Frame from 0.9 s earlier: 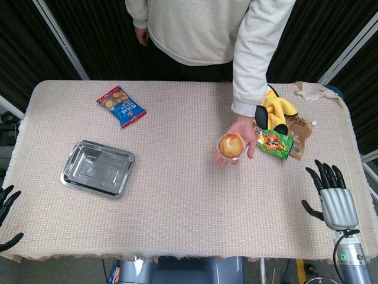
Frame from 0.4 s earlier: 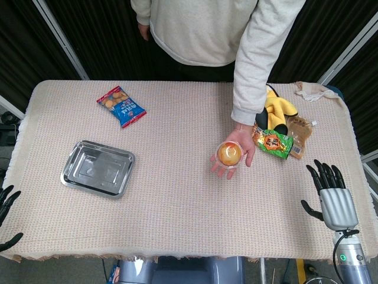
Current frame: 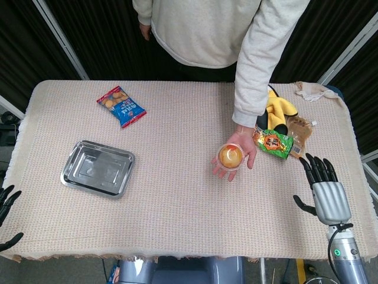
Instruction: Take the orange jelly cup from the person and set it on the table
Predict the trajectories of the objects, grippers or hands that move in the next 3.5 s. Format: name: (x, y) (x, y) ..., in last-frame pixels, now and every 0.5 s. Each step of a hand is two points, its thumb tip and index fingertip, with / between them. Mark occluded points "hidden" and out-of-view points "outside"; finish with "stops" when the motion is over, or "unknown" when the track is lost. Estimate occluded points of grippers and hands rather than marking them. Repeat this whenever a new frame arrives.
orange jelly cup: (230, 157) (229, 157) (227, 156) (225, 155) (230, 155) (263, 166) (269, 184) (260, 189)
right robot hand: (294, 196)/(299, 157) (262, 173)/(266, 134) (237, 174)/(238, 135) (222, 170)/(222, 138) (227, 166)/(228, 143) (260, 177)/(263, 153) (266, 193)/(268, 172) (270, 199)/(270, 173)
human hand on the right: (250, 168)/(230, 180) (249, 169)/(229, 181) (247, 168)/(226, 180) (245, 168)/(224, 180) (243, 169)/(221, 180) (249, 169)/(224, 180) stops

